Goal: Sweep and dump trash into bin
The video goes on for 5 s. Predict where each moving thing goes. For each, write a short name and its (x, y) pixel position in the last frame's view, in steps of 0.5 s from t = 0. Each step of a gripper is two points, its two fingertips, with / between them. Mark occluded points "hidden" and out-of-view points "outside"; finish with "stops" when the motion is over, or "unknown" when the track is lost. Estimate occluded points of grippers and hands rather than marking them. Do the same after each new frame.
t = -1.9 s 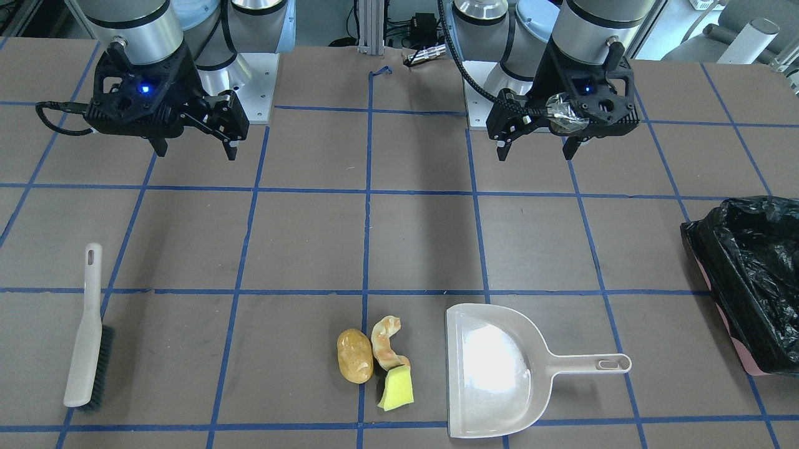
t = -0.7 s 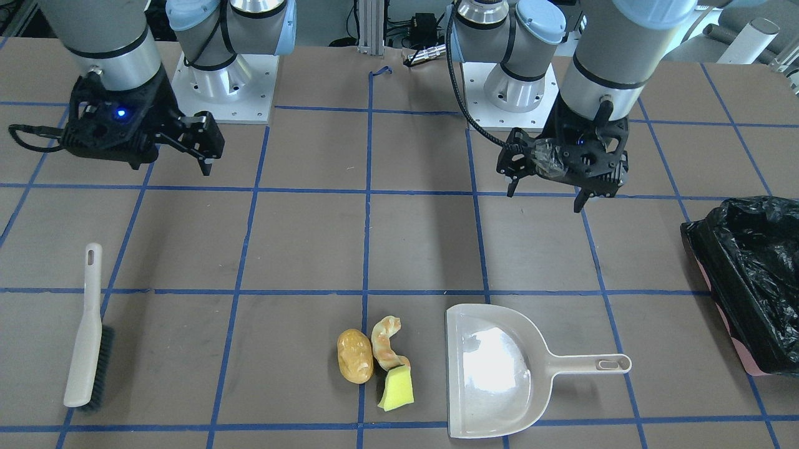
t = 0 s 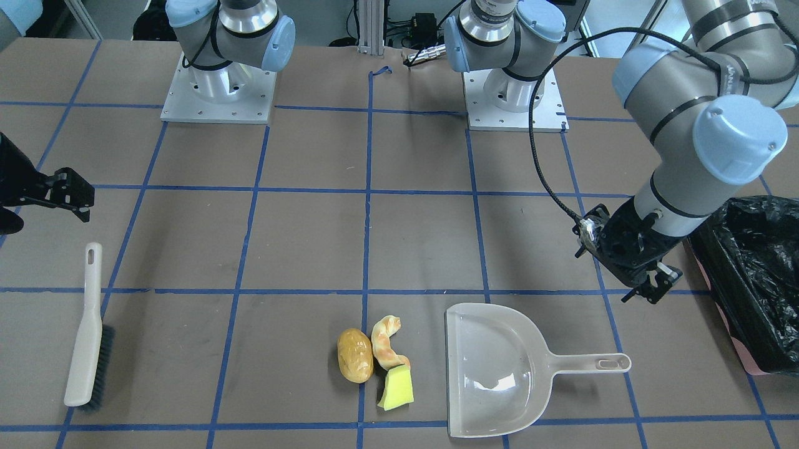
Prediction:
white hand brush: (89, 334) (89, 334) (89, 334) (89, 334) (89, 334) (91, 334) (98, 331) (110, 337) (123, 346) (198, 339) (276, 330)
robot's left gripper: (619, 295)/(576, 256) (615, 338)/(582, 293) (626, 380)/(602, 330) (607, 392)/(594, 342) (602, 389)/(590, 339) (597, 382)/(588, 347) (591, 374)/(587, 356) stops
robot's right gripper: (87, 217)/(20, 224) (101, 248)/(40, 260) (106, 266)/(50, 277) (115, 268)/(65, 277) (117, 269)/(75, 277) (118, 268)/(83, 274) (113, 264)/(99, 267) (119, 264)/(104, 267) (149, 277)/(134, 280) (219, 277)/(205, 278) (299, 261)/(285, 261)

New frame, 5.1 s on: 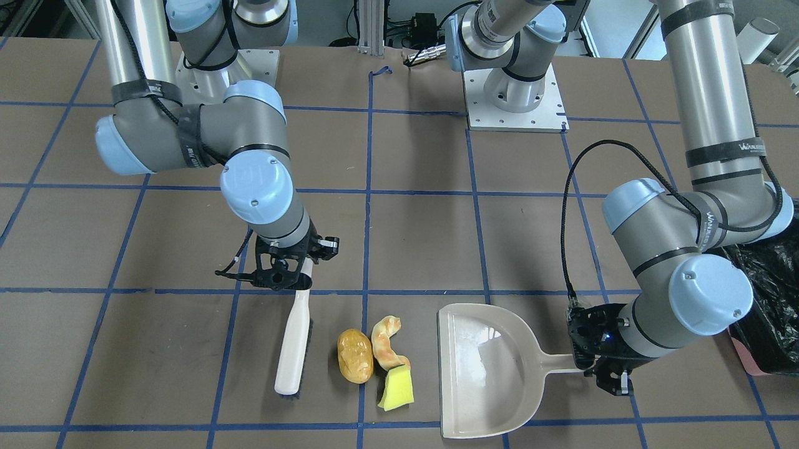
white hand brush: (296, 328) (332, 324) (390, 324) (450, 324) (445, 317) (437, 310) (383, 310) (275, 321) (171, 324) (123, 327) (102, 332)
white dustpan: (507, 369) (506, 369) (506, 369) (506, 369) (506, 370) (507, 370) (510, 371) (518, 373) (574, 351) hidden hidden
brown potato: (355, 355) (359, 355) (413, 363) (473, 372) (486, 380) (496, 388) (508, 392) (520, 394) (584, 370) hidden hidden
curved croissant: (388, 342) (393, 344) (438, 343) (488, 341) (493, 343) (496, 346) (501, 348) (509, 349) (565, 325) hidden hidden
yellow sponge piece: (397, 389) (397, 389) (433, 402) (474, 416) (474, 417) (472, 418) (476, 419) (489, 422) (553, 401) hidden hidden
robot's left gripper: (585, 374)/(581, 356) (585, 373)/(581, 355) (585, 373)/(581, 355) (585, 373)/(581, 355) (584, 373)/(580, 355) (583, 373)/(579, 355) (585, 374)/(581, 355) (595, 373)/(589, 354) (655, 353)/(647, 334) (774, 294)/(764, 275) outside
robot's right gripper: (314, 258)/(301, 258) (359, 255)/(346, 253) (407, 260)/(394, 258) (469, 257)/(457, 256) (491, 253)/(478, 251) (469, 249)/(456, 247) (425, 234)/(412, 230) (310, 237)/(295, 234) (207, 249)/(192, 247) (122, 252)/(106, 252) (94, 265)/(78, 265)

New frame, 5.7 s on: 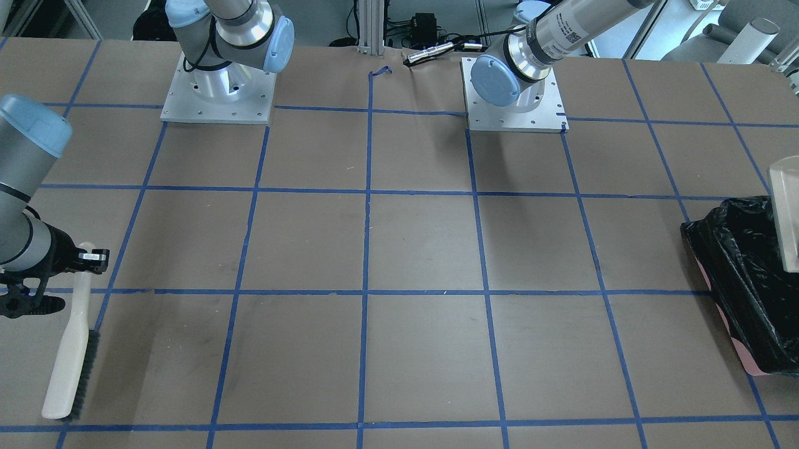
white hand brush: (74, 338) (80, 338) (87, 337) (93, 336) (97, 332) (100, 328) stops
white dustpan: hidden hidden hidden hidden hidden hidden (636, 337) (574, 353) (526, 365) stops
brown potato: hidden (765, 271) (773, 294) (785, 332) (786, 335) (787, 336) (788, 337) hidden hidden hidden hidden
curved croissant: hidden (788, 218) (778, 244) (762, 287) (762, 289) (762, 289) (762, 289) hidden hidden hidden hidden
robot's left gripper: outside outside outside outside outside outside (708, 350)/(701, 329) (624, 372)/(621, 352) (610, 378)/(607, 359) (603, 378)/(600, 359) (602, 376)/(599, 357)
robot's right gripper: (101, 268)/(85, 268) (110, 268)/(95, 268) (117, 269)/(102, 268) (121, 267)/(106, 267) (125, 264)/(110, 264) (131, 263)/(88, 262) (126, 243)/(72, 238) (182, 216)/(121, 208) (243, 208)/(182, 203) (261, 204)/(200, 201) (253, 197)/(192, 193)

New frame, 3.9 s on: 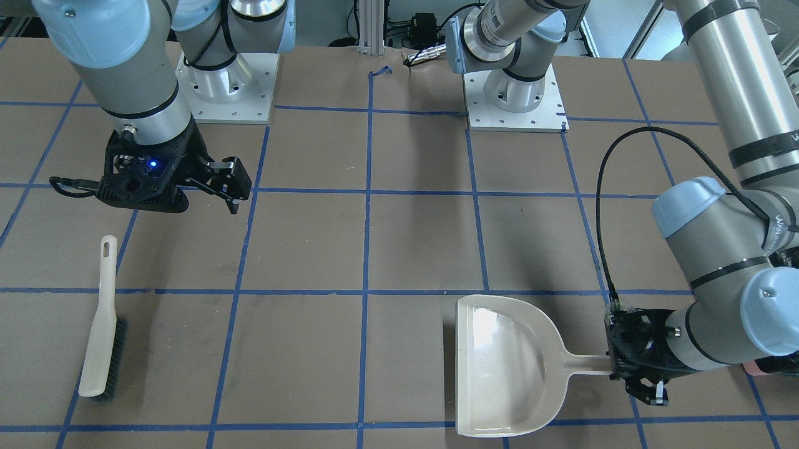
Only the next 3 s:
robot's left gripper: (611, 377)/(608, 357) (604, 378)/(601, 359) (602, 376)/(599, 357) (605, 375)/(602, 354) (604, 350)/(599, 327) (578, 286)/(564, 261) (586, 217)/(550, 186)
robot's right gripper: (234, 209)/(173, 203) (260, 204)/(200, 201) (255, 201)/(194, 197) (250, 184)/(189, 181) (251, 175)/(191, 175) (242, 176)/(182, 175) (235, 175)/(176, 174)

